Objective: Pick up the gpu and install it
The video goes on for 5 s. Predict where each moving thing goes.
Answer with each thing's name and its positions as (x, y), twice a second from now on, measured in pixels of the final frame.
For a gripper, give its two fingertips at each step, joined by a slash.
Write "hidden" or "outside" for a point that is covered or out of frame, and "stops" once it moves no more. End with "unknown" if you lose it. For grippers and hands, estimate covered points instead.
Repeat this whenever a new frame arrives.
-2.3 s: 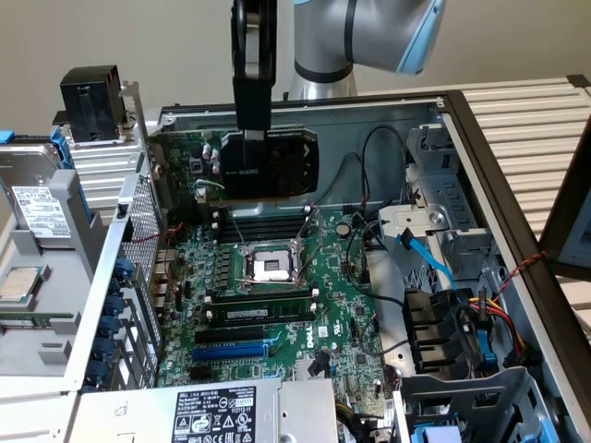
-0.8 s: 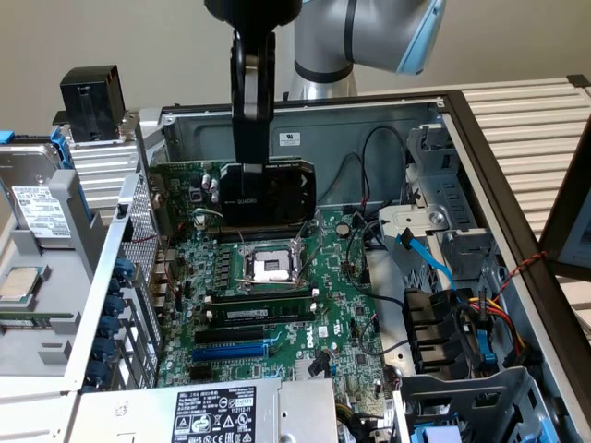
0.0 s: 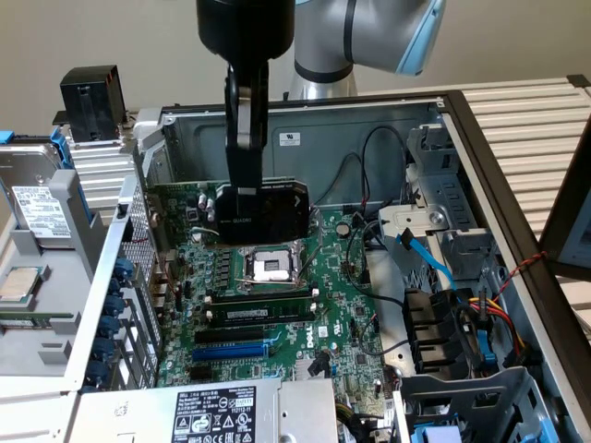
Quadro graphics card: (226, 215) (227, 221) (227, 227) (228, 233) (228, 240) (227, 247) (225, 256) (225, 267) (226, 278) (226, 289) (225, 295)
black robot gripper: (247, 208)/(247, 199) (246, 214)/(246, 206) (246, 221)/(246, 213) (246, 228)/(246, 219) (245, 235)/(245, 227) (244, 242)/(244, 234) (243, 252)/(243, 244) (243, 263)/(243, 255) (243, 276)/(243, 267) (243, 287)/(243, 279) (242, 294)/(242, 285)

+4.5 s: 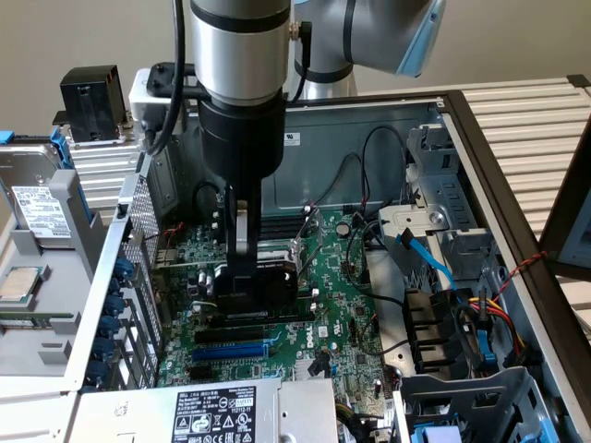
Quadro graphics card: (226, 289) (225, 295) (223, 300) (221, 303) (220, 305) (219, 307) (219, 309) (218, 312) stops
black robot gripper: (243, 287)/(243, 279) (242, 294)/(242, 285) (240, 298)/(240, 290) (237, 301)/(237, 293) (236, 303)/(236, 295) (235, 306)/(235, 297) (233, 308)/(233, 300) (232, 311)/(232, 302) (231, 312)/(231, 304) stops

